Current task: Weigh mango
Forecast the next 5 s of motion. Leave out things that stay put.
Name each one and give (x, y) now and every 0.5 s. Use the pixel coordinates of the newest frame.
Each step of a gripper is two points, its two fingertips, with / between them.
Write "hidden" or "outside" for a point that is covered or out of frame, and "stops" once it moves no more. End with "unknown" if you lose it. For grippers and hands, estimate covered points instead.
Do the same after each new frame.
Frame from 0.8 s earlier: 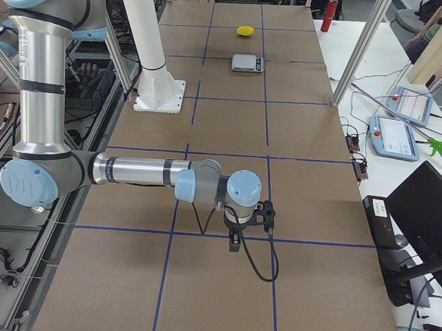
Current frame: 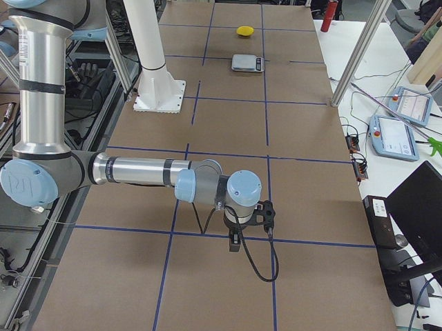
yellow mango: (245, 31) (245, 31) (245, 31) (245, 31) (245, 31) (245, 32) (247, 32) (247, 44) (245, 53) stops
right gripper: outside outside (250, 23)/(250, 20) (248, 27)/(248, 24) (246, 30)/(246, 27) (243, 33)/(244, 30) (246, 35)/(246, 32) (246, 46)/(246, 43) (245, 55)/(245, 52) stops

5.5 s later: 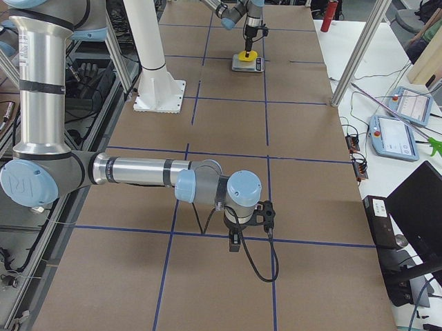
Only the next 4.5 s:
right gripper: (247, 58)/(247, 54) (247, 36)/(247, 33) outside outside outside outside outside outside outside outside

